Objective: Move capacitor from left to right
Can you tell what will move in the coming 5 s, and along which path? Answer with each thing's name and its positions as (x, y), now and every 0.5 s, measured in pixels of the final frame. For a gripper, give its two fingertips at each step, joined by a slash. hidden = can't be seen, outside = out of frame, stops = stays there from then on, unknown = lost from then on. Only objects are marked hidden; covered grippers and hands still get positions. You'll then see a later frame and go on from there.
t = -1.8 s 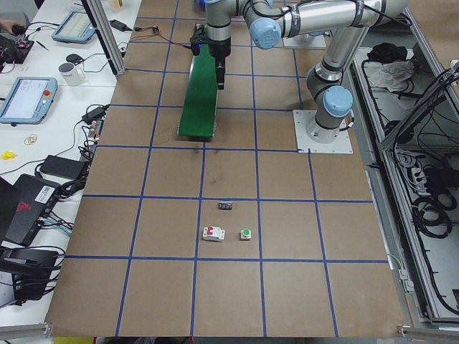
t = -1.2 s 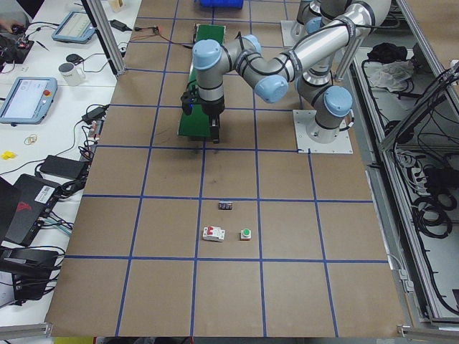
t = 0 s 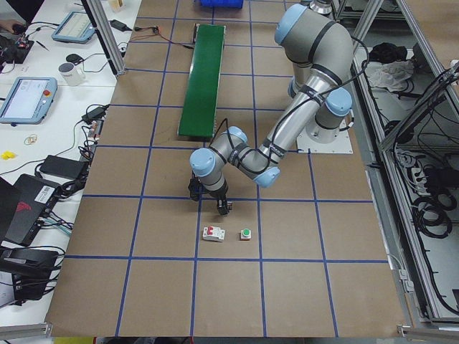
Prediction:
dark cylindrical capacitor: (225, 206) (225, 206) (225, 206) (216, 174) (207, 143) (200, 127) (192, 116) (192, 115) (191, 115) (193, 106) (194, 99)
black robot gripper: (224, 214)/(224, 206) (224, 213)/(224, 206) (224, 211)/(224, 206) (215, 179)/(215, 174) (207, 147)/(207, 142) (201, 131)/(201, 126) (194, 120)/(194, 115) (194, 120)/(195, 114) (194, 120)/(195, 112) (203, 102)/(204, 95) (208, 93)/(209, 86)

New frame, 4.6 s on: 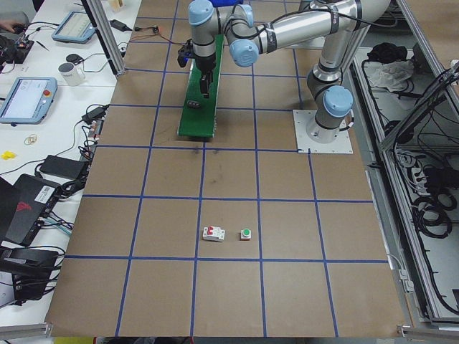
dark cylindrical capacitor: (194, 104) (194, 98) (195, 92) (196, 86) (197, 80) (198, 74) (198, 68) (199, 62) (200, 57) (201, 52) (202, 48)
black robot gripper: (205, 97)/(206, 91) (209, 91)/(210, 85) (213, 85)/(213, 79) (217, 78)/(217, 72) stops

